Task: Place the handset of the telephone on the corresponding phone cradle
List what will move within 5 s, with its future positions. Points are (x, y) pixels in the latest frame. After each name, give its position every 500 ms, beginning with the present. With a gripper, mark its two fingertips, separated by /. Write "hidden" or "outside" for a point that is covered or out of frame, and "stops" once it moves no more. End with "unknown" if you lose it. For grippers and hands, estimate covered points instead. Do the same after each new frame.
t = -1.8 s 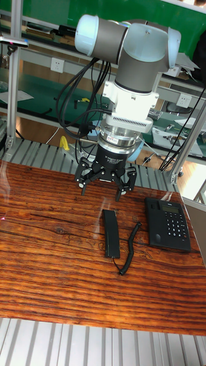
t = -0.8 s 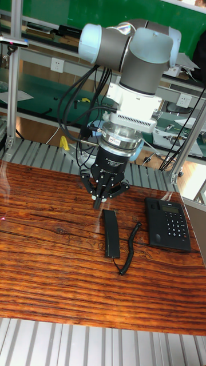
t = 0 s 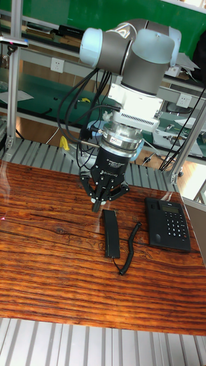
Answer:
black two-finger gripper: (93, 211)/(96, 212) (94, 212)/(97, 212) (99, 212)/(102, 213) (105, 213)/(108, 214) (106, 212)/(109, 212) (105, 209)/(108, 210) (104, 205)/(110, 206) (106, 213)/(116, 214) (110, 227)/(125, 230) (105, 232)/(122, 235) (102, 233)/(121, 235)

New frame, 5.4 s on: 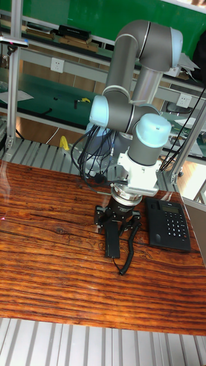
black telephone handset: (112, 234) (111, 234) (111, 234) (111, 234) (111, 233) (111, 231) (111, 230) (124, 225) (139, 221) (149, 218) (153, 216)
black two-finger gripper: (100, 233)/(120, 235) (100, 232)/(119, 235) (102, 231)/(119, 233) (103, 229)/(119, 232) (103, 228)/(119, 231) (104, 226)/(119, 229) (104, 224)/(119, 227) (117, 218)/(132, 221) (132, 213)/(147, 216) (141, 211)/(156, 214) (144, 208)/(159, 211)

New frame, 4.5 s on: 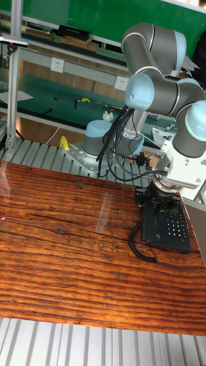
black telephone handset: (149, 218) (153, 216) (157, 214) (169, 212) (173, 212) (173, 214) (167, 211) (162, 210) (161, 212) (161, 213) (161, 215)
black two-finger gripper: (141, 211)/(156, 214) (144, 208)/(159, 211) (148, 206)/(163, 208) (161, 204)/(176, 207) (164, 205)/(179, 208) (163, 207)/(178, 210) (158, 204)/(173, 207) (155, 202)/(169, 205) (154, 205)/(168, 208) (153, 206)/(167, 210) (154, 207)/(168, 210)

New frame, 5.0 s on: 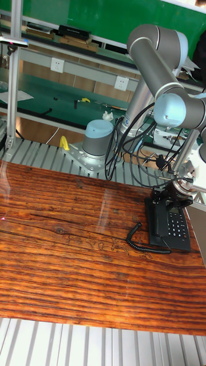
black telephone handset: (161, 215) (161, 215) (160, 216) (159, 216) (159, 217) (159, 217) (159, 217) (158, 218) stops
black two-finger gripper: (154, 207)/(168, 210) (154, 208)/(168, 211) (153, 209)/(167, 212) (152, 209)/(166, 212) (152, 209)/(166, 212) (152, 210)/(166, 213) (152, 210)/(166, 213) (151, 210)/(166, 213) (151, 211)/(166, 214) (151, 211)/(166, 214) (149, 210)/(169, 212)

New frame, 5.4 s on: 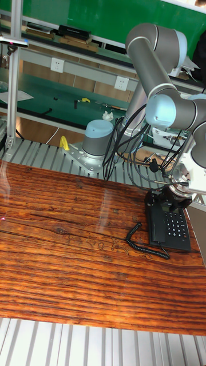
black two-finger gripper: (148, 209)/(171, 211) (155, 209)/(177, 212) (162, 209)/(184, 212) (166, 211)/(187, 214) (167, 217)/(189, 220) (167, 221)/(188, 223) (166, 223)/(188, 226) (165, 226)/(187, 228) (166, 227)/(188, 230) (167, 226)/(185, 229) (168, 222)/(180, 225)

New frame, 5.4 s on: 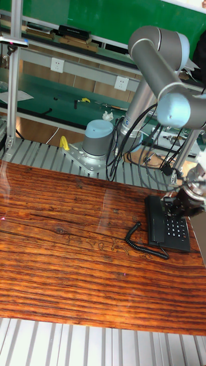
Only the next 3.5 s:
black two-finger gripper: (169, 220)/(177, 221) (153, 214)/(159, 215) (136, 213)/(140, 214) (118, 215)/(121, 216) (111, 213)/(113, 214) (106, 210)/(108, 212) (110, 211)/(112, 213) (119, 215)/(122, 216)

